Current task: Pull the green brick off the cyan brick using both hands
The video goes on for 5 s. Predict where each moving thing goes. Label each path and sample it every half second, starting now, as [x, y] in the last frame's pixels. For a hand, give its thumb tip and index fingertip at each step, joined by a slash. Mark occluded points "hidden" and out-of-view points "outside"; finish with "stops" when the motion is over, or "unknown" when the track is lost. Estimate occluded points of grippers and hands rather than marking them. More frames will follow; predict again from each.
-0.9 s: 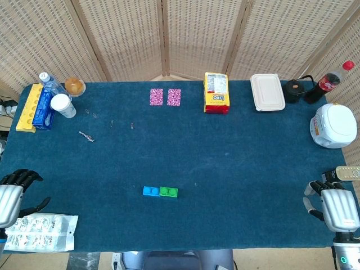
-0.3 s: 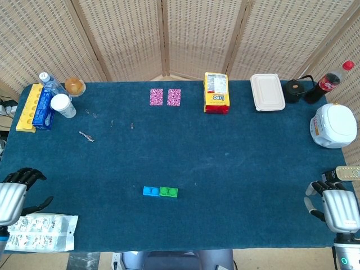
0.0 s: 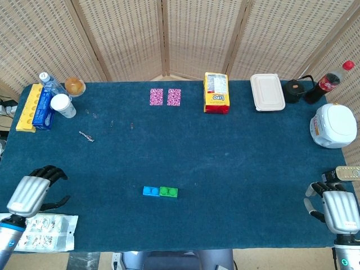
green brick: [169, 192] [169, 192] [169, 192] [169, 192] [169, 192] [169, 192] [174, 194] [178, 182] [191, 178] [215, 180] [234, 180]
long cyan brick: [160, 192] [160, 192] [160, 192] [160, 192] [160, 192] [160, 192] [166, 191] [170, 178] [183, 173] [206, 176] [225, 177]
left robot hand: [69, 196]/[67, 178] [109, 194]/[111, 173] [134, 193]/[139, 173] [144, 198]/[148, 177] [151, 200]/[155, 181] [152, 198]/[159, 183] [156, 195]/[164, 181] [158, 181]/[170, 166] [172, 172]/[185, 159] [195, 174]/[209, 162] [213, 176]/[226, 163]
right robot hand: [305, 200]/[307, 195] [306, 201]/[308, 196] [310, 202]/[312, 198] [316, 204]/[319, 200] [322, 205]/[325, 201] [328, 205]/[330, 201] [328, 205]/[330, 201] [310, 201]/[313, 197] [277, 196]/[278, 182] [256, 193]/[256, 172] [252, 189]/[253, 166]

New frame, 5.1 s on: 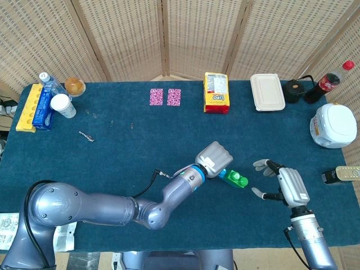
green brick: [237, 179] [242, 179] [245, 175] [245, 175] [245, 175] [253, 171] [256, 178] [245, 187] [237, 186] stops
long cyan brick: [228, 177] [231, 177] [234, 173] [235, 173] [233, 173] [228, 174] [217, 168] [191, 161] [177, 168] [173, 182] [171, 183]
left robot hand: [216, 177]/[229, 163] [221, 178]/[233, 166] [224, 176]/[235, 165] [224, 177]/[235, 165] [223, 176]/[234, 165] [221, 177]/[233, 165] [210, 172]/[224, 156] [182, 164]/[193, 148] [165, 172]/[176, 154] [164, 186]/[173, 169] [149, 179]/[154, 148]
right robot hand: [252, 188]/[254, 165] [251, 186]/[253, 162] [247, 186]/[247, 162] [245, 183]/[250, 171] [245, 182]/[251, 171] [252, 180]/[260, 170] [256, 186]/[263, 176] [249, 194]/[251, 183] [249, 190]/[247, 172] [260, 183]/[258, 164] [265, 180]/[264, 161]

